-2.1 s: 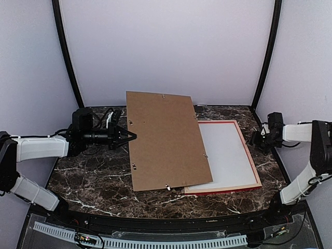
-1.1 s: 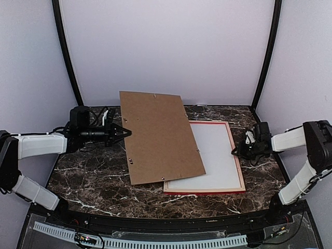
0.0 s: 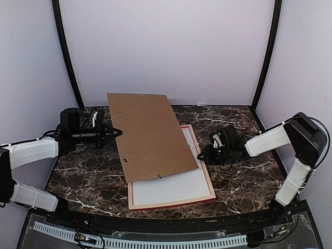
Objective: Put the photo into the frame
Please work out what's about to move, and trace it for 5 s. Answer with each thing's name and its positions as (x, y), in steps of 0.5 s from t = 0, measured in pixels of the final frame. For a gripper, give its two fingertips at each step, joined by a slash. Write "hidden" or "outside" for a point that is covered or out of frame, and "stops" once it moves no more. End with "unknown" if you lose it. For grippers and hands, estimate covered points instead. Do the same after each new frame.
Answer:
brown backing board: (148, 136) (151, 141) (154, 148) (159, 155) (162, 158) (164, 159) (165, 159) (165, 159) (166, 160) (167, 162) (167, 163)
robot's left gripper: (121, 133)/(121, 133) (123, 139)/(123, 138) (130, 144)/(130, 144) (133, 148)/(133, 148) (135, 151)/(135, 151) (137, 151)/(137, 151) (138, 152)/(138, 151) (138, 151)/(138, 151) (138, 152)/(139, 151) (139, 154)/(139, 153) (139, 157)/(141, 151)
robot's right gripper: (198, 157)/(203, 159) (200, 153)/(207, 156) (211, 144)/(219, 147) (211, 147)/(219, 150) (211, 149)/(219, 152) (211, 149)/(219, 152) (211, 150)/(218, 152) (210, 151)/(218, 154) (210, 151)/(217, 154) (209, 151)/(216, 154) (206, 149)/(214, 152)

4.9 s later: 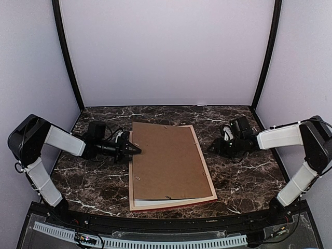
robot's left gripper: (139, 157)/(141, 152) (139, 159)/(141, 151) (139, 161)/(142, 153) (140, 163)/(143, 155) (140, 163)/(143, 155) (140, 164)/(144, 155) (140, 165)/(146, 156) (139, 165)/(147, 157) (137, 165)/(146, 157) (131, 161)/(141, 155) (127, 158)/(138, 154)
robot's right gripper: (207, 150)/(215, 153) (199, 143)/(207, 144) (190, 141)/(200, 141) (188, 143)/(197, 142) (186, 147)/(194, 147) (187, 140)/(196, 140) (192, 148)/(200, 148) (178, 155)/(186, 154) (174, 161)/(183, 160) (175, 162)/(184, 161) (187, 150)/(197, 149)

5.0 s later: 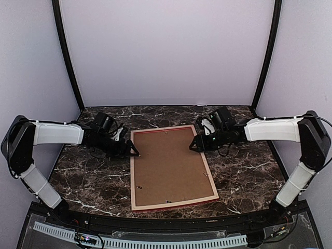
robot's right gripper: (190, 148)/(200, 147) (200, 155)/(208, 154) (202, 158)/(206, 158) (204, 159)/(207, 159) stops

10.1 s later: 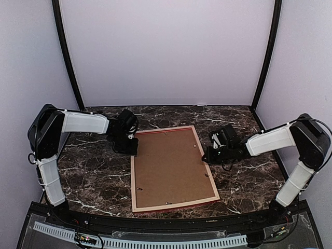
robot's left gripper: (131, 154)/(137, 154) (133, 153)/(140, 153) (132, 155)/(143, 154) (129, 173)/(143, 176) (128, 181)/(142, 185) (130, 181)/(141, 185) (126, 182)/(138, 186) (129, 181)/(141, 185) (130, 183)/(138, 187) stops

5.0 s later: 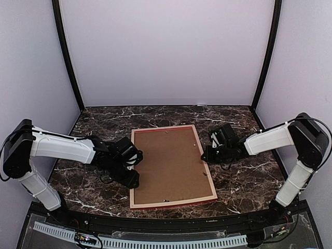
robot's left gripper: (130, 182)/(138, 186) (126, 170)/(138, 173) (130, 169)/(138, 171) (129, 166)/(134, 167) stops
robot's right gripper: (202, 158)/(204, 158) (202, 158)/(204, 159) (201, 160)/(204, 161) (198, 163)/(206, 164) (198, 171)/(210, 170) (201, 183)/(209, 182) (200, 183)/(208, 182) (202, 183)/(207, 182) (201, 181)/(207, 180) (199, 182)/(207, 181) (200, 184)/(206, 183)

